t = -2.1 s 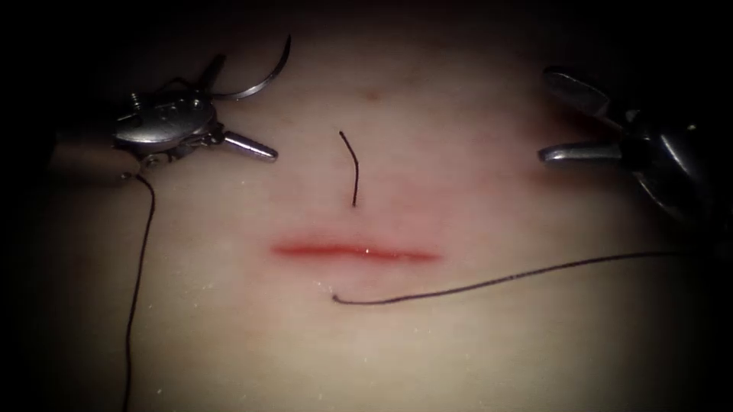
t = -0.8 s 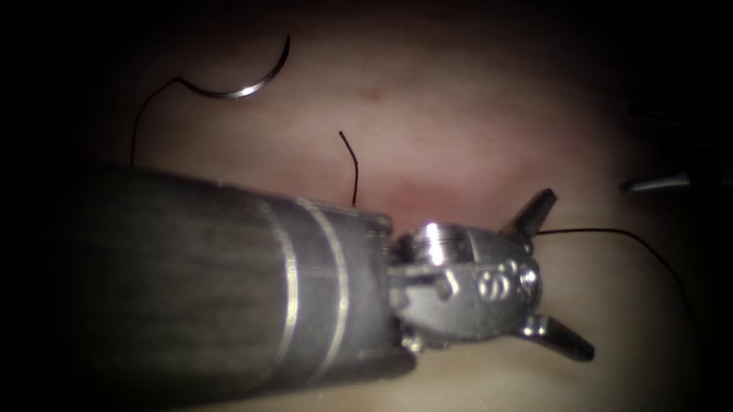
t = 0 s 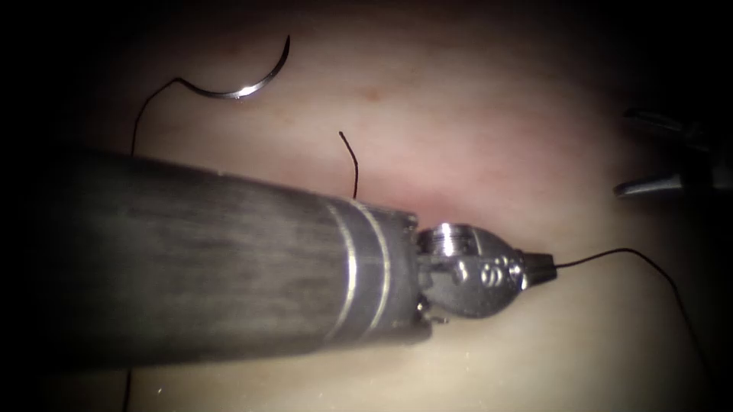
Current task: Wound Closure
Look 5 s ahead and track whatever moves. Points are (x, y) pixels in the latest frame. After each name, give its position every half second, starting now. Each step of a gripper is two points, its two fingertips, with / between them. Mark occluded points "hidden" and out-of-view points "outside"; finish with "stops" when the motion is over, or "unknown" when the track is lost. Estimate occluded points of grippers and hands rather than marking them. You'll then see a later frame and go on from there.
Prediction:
black suture thread: (372, 292) (328, 306) (307, 324) (301, 327) (316, 299) (336, 265) (345, 251) (347, 253) (349, 254) (344, 256) (314, 255)
left gripper: (554, 261)/(555, 274) (434, 335)/(430, 352) (378, 375)/(374, 392) (363, 382)/(359, 399) (374, 332)/(376, 401) (390, 270)/(399, 402) (421, 253)/(426, 385) (461, 266)/(456, 356) (502, 279)/(485, 326) (491, 318)/(484, 340) (403, 323)/(401, 337)
right gripper: (626, 113)/(615, 191) (550, 140)/(546, 227) (378, 239)/(391, 328) (274, 294)/(294, 361) (276, 273)/(290, 316) (300, 236)/(305, 255) (307, 217)/(309, 228) (302, 212)/(304, 223) (298, 206)/(300, 217) (304, 203)/(307, 214) (317, 206)/(322, 236)

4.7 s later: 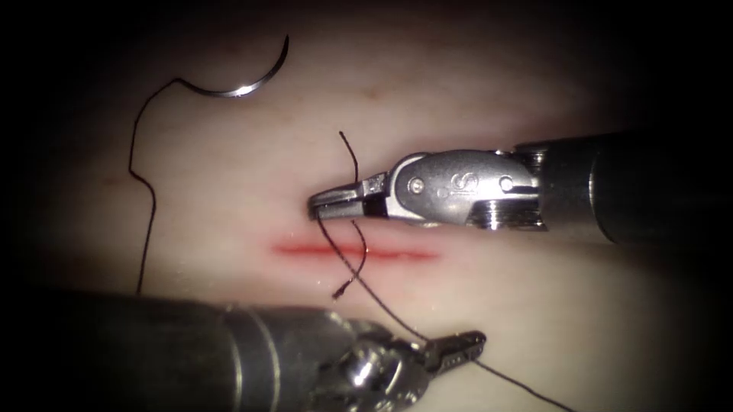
black suture thread: (341, 257) (295, 253) (250, 249) (228, 246) (222, 241) (231, 252) (262, 267) (290, 270) (298, 266) (299, 253) (298, 238)
left gripper: (482, 336)/(480, 349) (350, 315)/(349, 329) (218, 293)/(218, 308) (160, 284)/(162, 299) (156, 274)/(157, 289) (187, 221)/(189, 237) (247, 223)/(248, 237) (302, 253)/(301, 267) (336, 273)/(334, 289) (328, 232)/(325, 248) (311, 175)/(307, 192)
right gripper: (308, 201)/(312, 213) (323, 210)/(329, 252) (339, 218)/(347, 290) (378, 209)/(383, 263) (395, 189)/(395, 202) (304, 197)/(304, 210) (265, 205)/(265, 217) (250, 197)/(251, 223) (246, 185)/(249, 249) (245, 196)/(251, 267) (245, 211)/(255, 282)

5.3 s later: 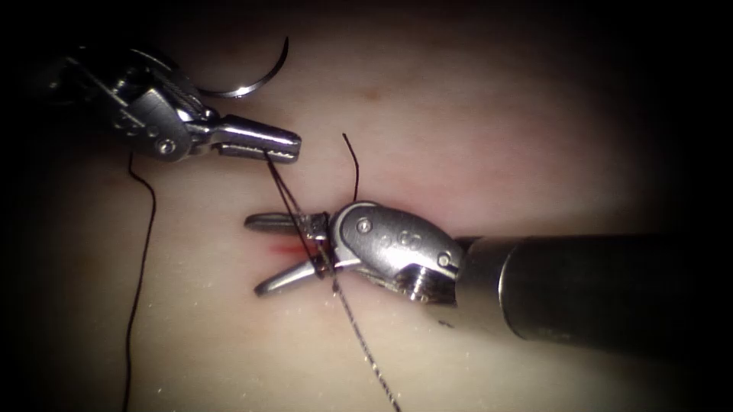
black suture thread: (298, 229) (301, 238) (305, 246) (312, 252) (271, 267) (278, 264) (287, 270) (301, 268) (313, 264) (323, 263) (329, 253)
left gripper: (300, 141)/(295, 158) (295, 167)/(291, 183) (290, 193)/(287, 207) (290, 217)/(282, 233) (265, 227)/(262, 243) (275, 212)/(273, 228) (293, 245)/(291, 259) (323, 273)/(321, 287) (341, 271)/(339, 286) (345, 252)/(344, 266) (348, 235)/(347, 248)
right gripper: (245, 221)/(257, 292) (252, 228)/(267, 294) (258, 235)/(277, 297) (268, 240)/(290, 295) (294, 224)/(317, 275) (274, 229)/(292, 280) (278, 217)/(295, 269) (283, 211)/(298, 266) (297, 200)/(301, 252) (316, 182)/(303, 227) (330, 168)/(309, 208)

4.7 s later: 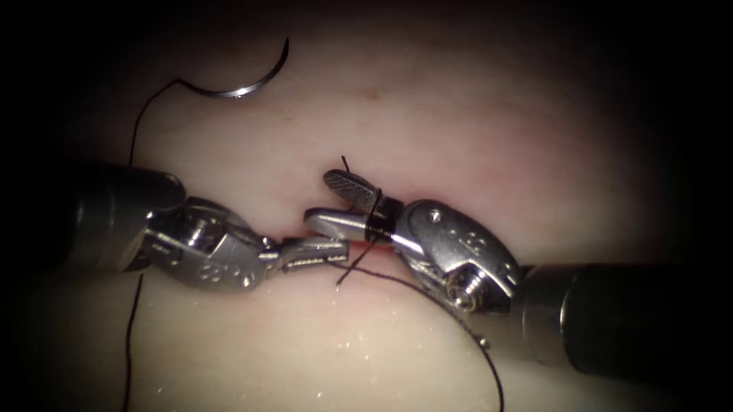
black suture thread: (326, 262) (331, 247) (335, 232) (334, 232) (327, 242) (321, 244) (320, 230) (322, 222) (329, 217) (329, 220) (323, 216)
left gripper: (347, 245)/(346, 257) (349, 228)/(349, 241) (351, 212)/(351, 224) (348, 213)/(348, 227) (342, 223)/(342, 237) (327, 209)/(327, 224) (315, 176)/(315, 191) (320, 161)/(319, 176) (324, 133)/(322, 149) (347, 114)/(345, 130) (349, 95)/(347, 110)
right gripper: (324, 175)/(305, 217) (333, 163)/(311, 202) (343, 150)/(318, 187) (335, 152)/(311, 188) (336, 163)/(322, 185) (338, 180)/(333, 191) (334, 209)/(327, 219) (338, 243)/(329, 251) (339, 277)/(326, 286) (326, 276)/(314, 284) (311, 267)/(300, 274)

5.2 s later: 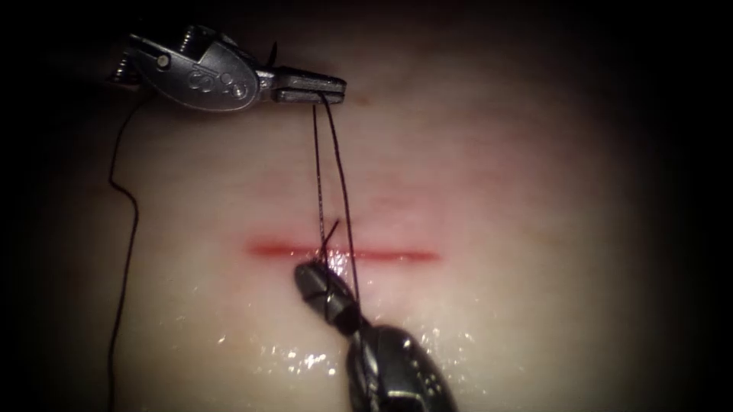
black suture thread: (321, 212) (323, 200) (327, 200) (331, 200) (336, 202) (341, 203) (339, 206) (337, 216) (338, 230) (334, 244) (310, 259)
left gripper: (345, 84)/(342, 100) (344, 55)/(341, 70) (343, 13)/(341, 28) outside outside outside (386, 0)/(384, 7) (363, 27)/(361, 37) (324, 72)/(323, 87) (291, 121)/(290, 139) (277, 184)/(278, 202)
right gripper: (308, 263)/(297, 270) (328, 257)/(315, 264) (302, 308)/(288, 315) (316, 311)/(302, 319) (318, 307)/(304, 315) (319, 307)/(305, 315) (316, 322)/(302, 330) (329, 310)/(317, 320) (355, 275)/(348, 287) (364, 237)/(359, 251) (298, 193)/(294, 206)

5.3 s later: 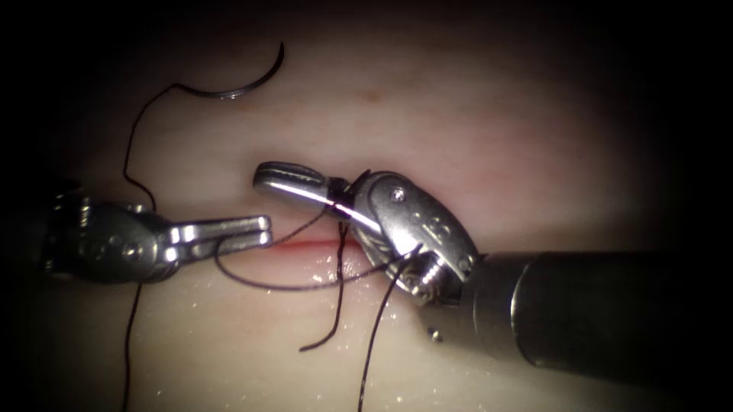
black suture thread: (295, 269) (313, 243) (310, 252) (315, 261) (297, 287) (293, 289) (287, 297) (302, 325) (308, 317) (313, 309) (316, 304)
curved suture needle: (244, 88) (244, 88) (244, 88) (244, 88) (244, 88) (243, 88) (242, 91) (244, 106) (240, 116) (235, 127) (233, 133)
left gripper: (269, 222)/(270, 239) (299, 232)/(301, 245) (320, 212)/(321, 225) (328, 229)/(329, 244) (302, 239)/(302, 253) (292, 257)/(292, 272) (278, 306)/(278, 320) outside outside outside outside
right gripper: (259, 167)/(254, 180) (271, 188)/(270, 203) (295, 280)/(302, 293) (271, 294)/(315, 353) (289, 325)/(323, 366) (299, 326)/(307, 336) (319, 268)/(326, 279) (349, 234)/(357, 245) (349, 207)/(355, 219) (348, 181)/(354, 193) (348, 165)/(353, 177)

